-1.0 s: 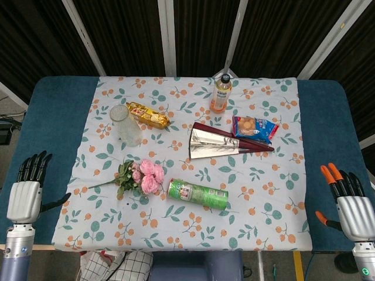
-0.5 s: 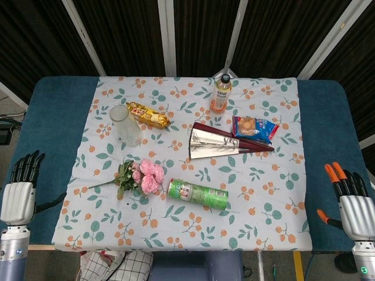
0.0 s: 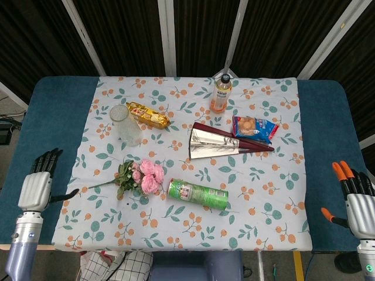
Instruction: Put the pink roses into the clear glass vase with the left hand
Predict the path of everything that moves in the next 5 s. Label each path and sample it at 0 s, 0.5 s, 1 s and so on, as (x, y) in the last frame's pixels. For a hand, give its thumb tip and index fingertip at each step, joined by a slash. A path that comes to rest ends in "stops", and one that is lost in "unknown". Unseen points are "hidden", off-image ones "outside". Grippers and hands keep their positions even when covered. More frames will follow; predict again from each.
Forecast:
pink rose bouquet: (137, 178) (137, 178) (137, 179) (136, 179) (148, 176) (139, 142) (116, 87) (117, 78) (122, 86) (127, 98) (130, 116)
left robot hand: (78, 190)/(62, 150) (118, 194)/(110, 157) (137, 195)/(136, 161) (139, 188)/(138, 163) (148, 187)/(147, 159) (128, 159)/(130, 107) (113, 109)/(111, 52) (113, 99)/(112, 48) (118, 106)/(118, 59) (121, 115)/(122, 70) (120, 125)/(124, 80)
right robot hand: (322, 209)/(335, 163) (326, 209)/(339, 163) (327, 208)/(342, 163) (327, 207)/(342, 162) (328, 207)/(343, 163) (328, 205)/(345, 163) (331, 203)/(349, 162) (334, 202)/(354, 162) stops

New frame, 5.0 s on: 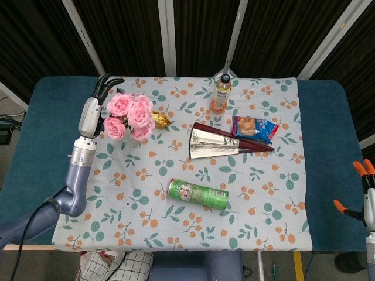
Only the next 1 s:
pink rose bouquet: (130, 116) (103, 119) (99, 109)
left robot hand: (120, 125)/(124, 80) (95, 130)/(93, 84) (99, 133)/(86, 94)
right robot hand: (335, 201)/(354, 162) (331, 202)/(349, 163) (329, 202)/(347, 163)

